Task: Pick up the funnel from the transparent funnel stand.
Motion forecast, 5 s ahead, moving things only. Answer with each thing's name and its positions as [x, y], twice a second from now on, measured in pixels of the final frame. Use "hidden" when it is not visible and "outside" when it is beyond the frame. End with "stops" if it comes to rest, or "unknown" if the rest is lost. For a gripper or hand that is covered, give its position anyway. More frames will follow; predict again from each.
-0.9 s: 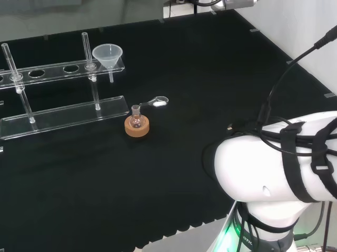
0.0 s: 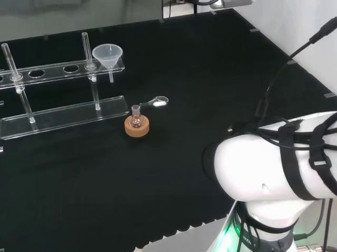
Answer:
robot's hand: outside outside outside outside [112, 8] [101, 19] [93, 30] [89, 40] [91, 46] [93, 52] [96, 54]

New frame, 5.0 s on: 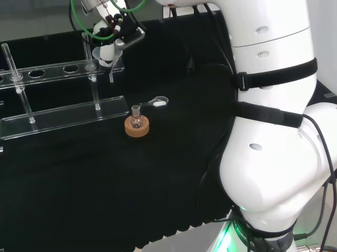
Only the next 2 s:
translucent plastic funnel: [108, 57] [108, 55] [107, 51] [106, 40] [108, 34]
robot's hand: [96, 54] [102, 56] [106, 50] [102, 41] [107, 33]

